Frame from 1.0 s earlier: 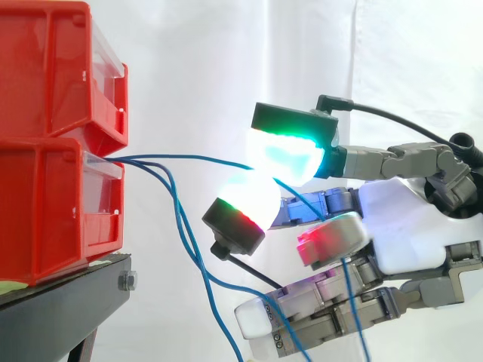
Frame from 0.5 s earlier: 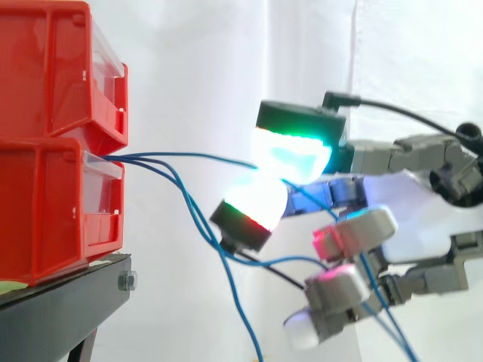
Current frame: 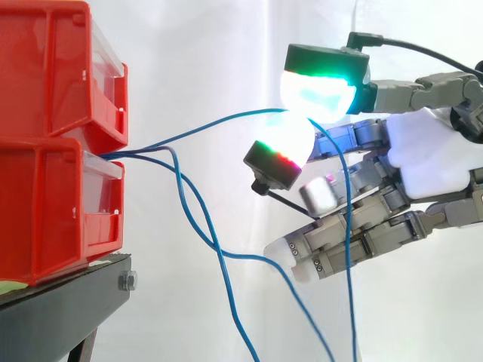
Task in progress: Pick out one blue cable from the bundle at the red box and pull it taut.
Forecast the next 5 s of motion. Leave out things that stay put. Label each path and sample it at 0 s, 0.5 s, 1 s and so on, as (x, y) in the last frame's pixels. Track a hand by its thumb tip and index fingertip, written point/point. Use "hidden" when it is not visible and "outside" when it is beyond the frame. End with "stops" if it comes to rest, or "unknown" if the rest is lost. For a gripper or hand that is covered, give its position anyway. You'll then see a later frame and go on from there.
blue cable: (322, 130) (322, 125) (321, 120) (321, 115) stops
blue cable: (214, 247) (216, 248) (219, 248) (222, 249) stops
five-fingered robot hand: (297, 106)/(292, 121) (292, 93)/(285, 108) (287, 79)/(278, 94) (282, 69)/(272, 84) stops

